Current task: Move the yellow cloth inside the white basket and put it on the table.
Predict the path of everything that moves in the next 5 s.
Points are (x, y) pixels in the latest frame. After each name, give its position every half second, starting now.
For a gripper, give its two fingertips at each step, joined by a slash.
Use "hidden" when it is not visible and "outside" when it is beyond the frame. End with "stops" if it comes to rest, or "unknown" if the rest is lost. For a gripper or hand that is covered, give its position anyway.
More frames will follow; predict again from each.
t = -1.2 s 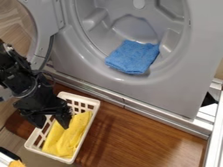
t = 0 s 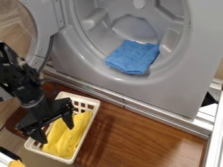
yellow cloth: (66, 134) (66, 134) (66, 134) (65, 135) (61, 126) (61, 116) (89, 119) (115, 134) (116, 142) (119, 145) (122, 148)
white plastic basket: (63, 128) (63, 128) (63, 128) (63, 128) (61, 130) (59, 131) stops
black robot gripper: (45, 143)/(71, 129) (51, 150)/(77, 136) (61, 151)/(76, 141) (66, 151)/(73, 145) (57, 136)/(63, 130) (53, 119)/(59, 111) (80, 121)/(87, 113) (107, 137)/(115, 131) (106, 144)/(117, 138) (104, 147)/(121, 139) (101, 151)/(125, 140)

